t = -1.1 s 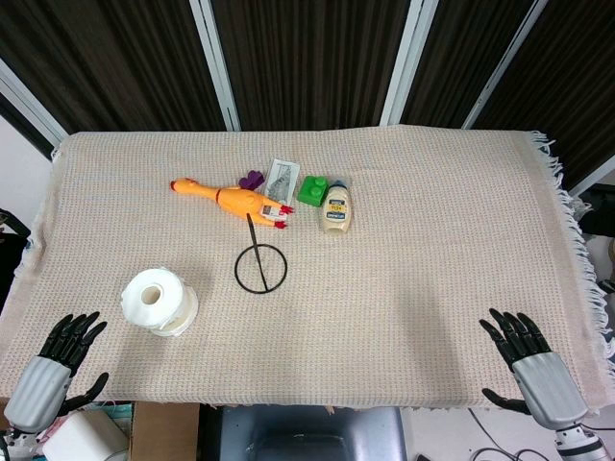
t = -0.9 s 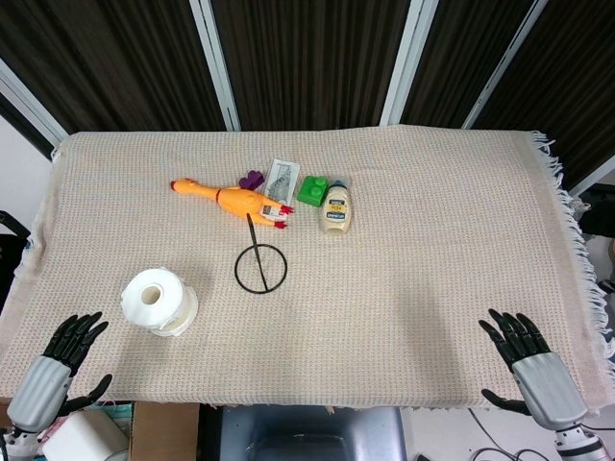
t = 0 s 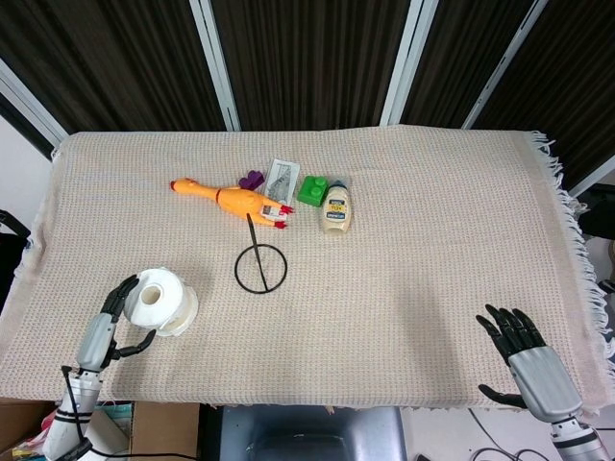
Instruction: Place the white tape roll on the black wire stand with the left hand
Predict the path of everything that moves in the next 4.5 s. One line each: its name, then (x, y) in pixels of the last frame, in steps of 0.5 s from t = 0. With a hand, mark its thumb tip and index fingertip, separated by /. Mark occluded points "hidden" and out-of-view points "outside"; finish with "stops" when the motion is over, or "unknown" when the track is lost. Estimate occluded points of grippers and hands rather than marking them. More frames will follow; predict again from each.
white tape roll: (160, 302) (168, 294) (150, 272) (149, 221) (204, 194) (242, 204) (254, 207) (250, 210) (252, 225) (249, 254)
left robot hand: (154, 331)/(138, 279) (165, 315)/(148, 263) (148, 296)/(129, 248) (148, 255)/(114, 197) (203, 229)/(174, 166) (242, 238)/(221, 175) (255, 241)/(237, 178) (251, 240)/(235, 178) (246, 254)/(229, 187) (208, 278)/(197, 219)
right robot hand: (480, 387)/(477, 316) (481, 385)/(480, 314) (482, 388)/(481, 317) (484, 389)/(482, 317) (486, 387)/(485, 315) (488, 386)/(488, 313) (489, 386)/(490, 313) (491, 386)/(492, 313) (490, 387)/(490, 314) (488, 389)/(486, 316)

